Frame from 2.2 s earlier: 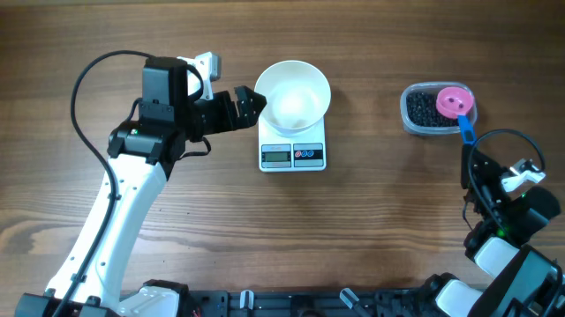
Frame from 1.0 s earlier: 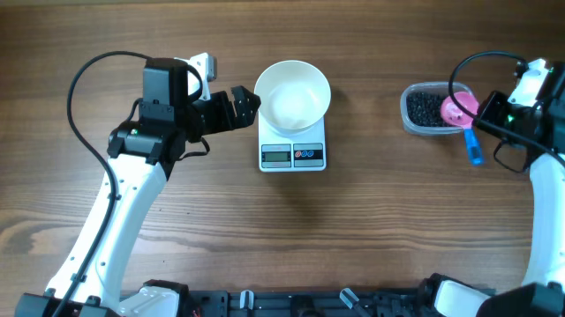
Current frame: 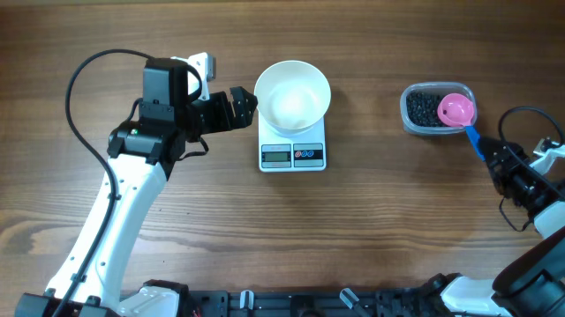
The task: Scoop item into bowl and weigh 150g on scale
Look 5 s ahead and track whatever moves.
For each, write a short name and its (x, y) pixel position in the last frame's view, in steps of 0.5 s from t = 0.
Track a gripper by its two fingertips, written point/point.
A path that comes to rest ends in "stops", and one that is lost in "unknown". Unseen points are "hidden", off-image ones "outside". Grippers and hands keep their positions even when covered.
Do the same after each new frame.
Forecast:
pink scoop with blue handle: (460, 116) (466, 109) (471, 102) (475, 95) (468, 84) hidden hidden (451, 102) stops
robot's left gripper: (218, 107)/(256, 101) (217, 109)/(256, 103) (217, 109)/(256, 103) (212, 107)/(252, 101) (211, 105)/(252, 99) (214, 112)/(253, 105) (214, 112)/(253, 105) (214, 111)/(253, 104) (214, 112)/(253, 105) (214, 113)/(253, 106) (232, 136)/(265, 133)
robot's right gripper: (481, 140)/(488, 157) (473, 136)/(475, 149) (475, 137)/(475, 138) (492, 124)/(492, 124) (472, 93)/(473, 93) (458, 97)/(459, 97) (447, 103)/(448, 103) (457, 103)/(459, 104) (451, 99)/(465, 101) (449, 80)/(489, 84) (451, 74)/(491, 79)

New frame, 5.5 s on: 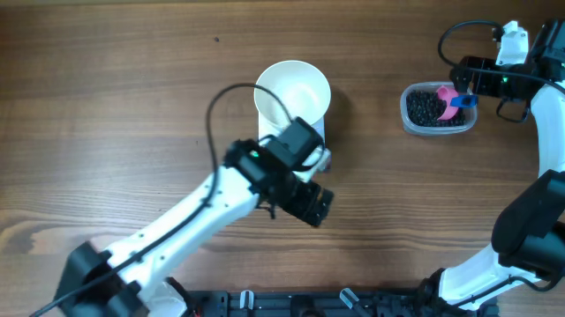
robot's left gripper: (286, 194)/(325, 213) (305, 177)/(329, 212) (301, 165)/(325, 198) (300, 166)/(323, 199) (299, 160)/(323, 193) (300, 158)/(323, 191) (301, 154)/(324, 186) (310, 150)/(338, 184) (170, 68)/(224, 70) (168, 146)/(210, 131) (274, 185)/(306, 205)

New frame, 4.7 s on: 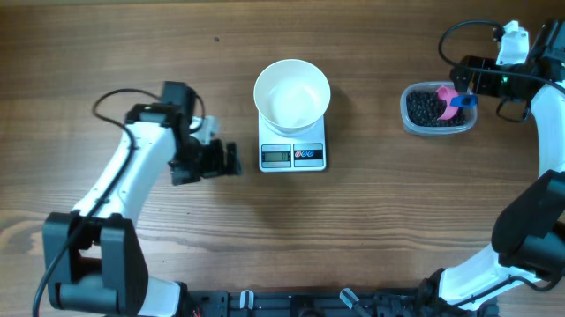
robot's left gripper: (201, 178)/(240, 170) (294, 185)/(325, 210) (194, 162)/(235, 159) (184, 162)/(225, 157) (184, 162)/(225, 157) (184, 162)/(225, 157) (184, 162)/(225, 157) (184, 162)/(225, 157) (184, 162)/(225, 157) (189, 145)/(229, 154) (220, 110)/(234, 151)

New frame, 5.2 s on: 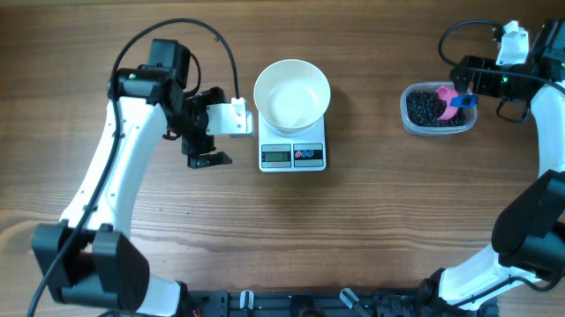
robot's left gripper: (231, 117)/(230, 161) (243, 110)/(243, 153) (246, 115)/(245, 155) stops
robot's right gripper: (452, 73)/(492, 79) (452, 73)/(492, 79) (452, 73)/(492, 79) (452, 73)/(492, 79) (456, 67)/(497, 73) (454, 95)/(489, 104) (453, 95)/(476, 101) (454, 94)/(474, 101) (457, 105)/(461, 106) (463, 98)/(464, 98) (454, 90)/(455, 90)

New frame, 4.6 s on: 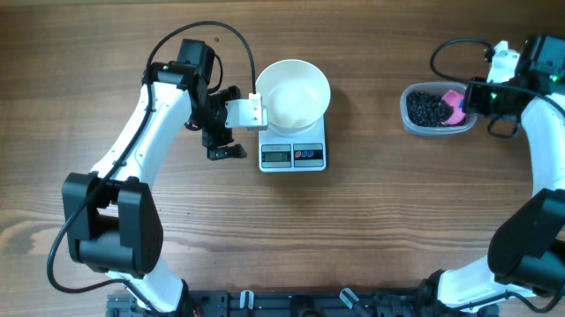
pink scoop with blue handle: (456, 107) (454, 106) (460, 104) (463, 101) (455, 105) (445, 111) (449, 109) (448, 107) (446, 107) (444, 107) (461, 99)
robot's right gripper: (469, 100)/(469, 100) (454, 90)/(455, 89) (463, 87)/(464, 86) (462, 82)/(463, 82) (452, 92)/(453, 91) (437, 99)/(438, 99) (460, 102)/(460, 103) (456, 105)/(457, 106) (457, 100)/(457, 100) (452, 107)/(452, 108) (481, 103)/(481, 104)

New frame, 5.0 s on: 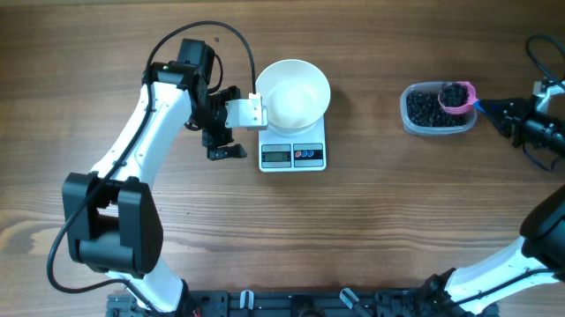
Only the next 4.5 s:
pink scoop with blue handle: (461, 99) (463, 94) (441, 83) (346, 66) (326, 69) (315, 71) (311, 78) (305, 71) (304, 71) (344, 37)
robot's right gripper: (481, 103)/(481, 104) (483, 100)/(483, 101) (460, 89)/(460, 90) (369, 67)/(369, 67) (336, 71)/(336, 71) (335, 71)/(335, 71) (329, 72)/(330, 72) (313, 73)/(314, 72) (311, 71)/(312, 71) (359, 39)/(360, 38)

